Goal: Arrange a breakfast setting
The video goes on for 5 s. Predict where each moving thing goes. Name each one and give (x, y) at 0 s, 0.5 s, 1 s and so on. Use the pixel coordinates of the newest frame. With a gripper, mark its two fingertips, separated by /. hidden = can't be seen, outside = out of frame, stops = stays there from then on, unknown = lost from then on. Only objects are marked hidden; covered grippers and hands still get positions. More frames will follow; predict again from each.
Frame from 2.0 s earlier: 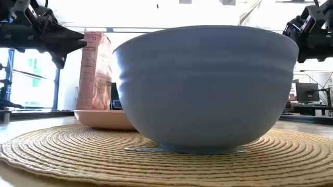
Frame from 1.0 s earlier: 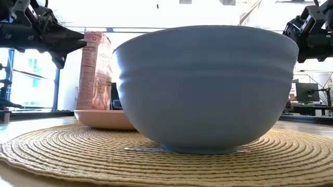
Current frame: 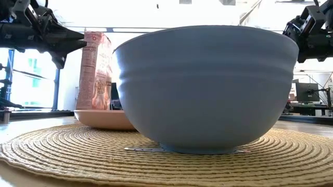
robot's left gripper: (87, 43)/(85, 38) (87, 44)/(85, 39) (88, 44)/(86, 40) (88, 43)/(86, 40) (88, 42)/(86, 38) (86, 28)/(84, 23) outside outside outside (81, 19)/(84, 16) (78, 28)/(81, 25)

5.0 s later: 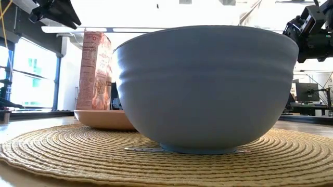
robot's left gripper: (77, 28)/(80, 25) (70, 34)/(74, 32) (62, 43)/(70, 39) (61, 49)/(80, 44) (72, 61)/(92, 58) (73, 81)/(93, 78) (77, 88)/(96, 87) (80, 93)/(99, 92) (79, 92)/(98, 91) (81, 95)/(100, 94) (85, 97)/(96, 96)

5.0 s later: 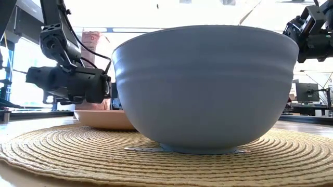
pink cereal bag: (94, 74) (94, 70) (93, 66) (93, 62) (98, 36) (103, 10) (102, 1) (106, 0) (113, 0) (121, 0) (129, 0)
robot's left gripper: (84, 97)/(97, 96) (86, 97)/(93, 97) (81, 91)/(88, 91) (80, 76)/(86, 76) (80, 55)/(86, 55) (85, 26)/(87, 24) outside outside outside outside outside

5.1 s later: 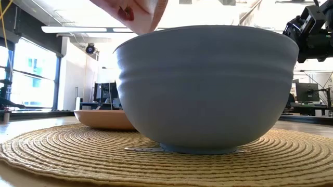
pink cereal bag: (130, 0) (139, 0) (148, 0) (154, 0) (160, 0) (166, 0) (171, 0) (176, 0) (179, 0) (182, 0) (182, 0)

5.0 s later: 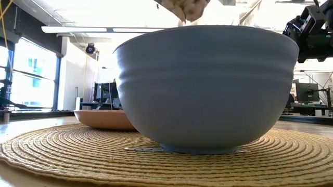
pink cereal bag: (182, 0) (181, 0) (170, 0) (158, 0) (148, 0) (144, 0) (147, 0) (151, 2) (150, 9) (140, 18) (133, 26)
robot's left gripper: outside outside outside outside outside outside outside (129, 2)/(131, 2) (129, 17)/(133, 18) (122, 22)/(127, 23) (116, 33)/(121, 35)

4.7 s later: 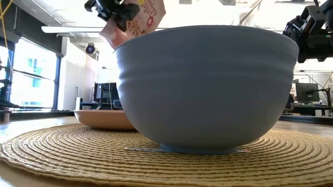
pink cereal bag: (135, 22) (131, 29) (125, 39) (120, 48) (117, 51) (112, 55) (104, 62) (96, 70) (91, 73) (92, 74) (94, 75)
robot's left gripper: (118, 28)/(123, 30) (117, 37)/(122, 38) (114, 47)/(120, 48) (108, 57)/(114, 58) (108, 58)/(114, 58) (106, 58)/(111, 59) (98, 69)/(104, 69) (88, 83)/(95, 83) (82, 90)/(88, 90) (85, 92)/(92, 92) (85, 97)/(95, 97)
robot's right gripper: (252, 57)/(251, 59) (250, 54)/(249, 56) (249, 52)/(249, 54) (257, 18)/(256, 23) outside outside outside outside/(186, 1) (173, 13)/(180, 19) stops

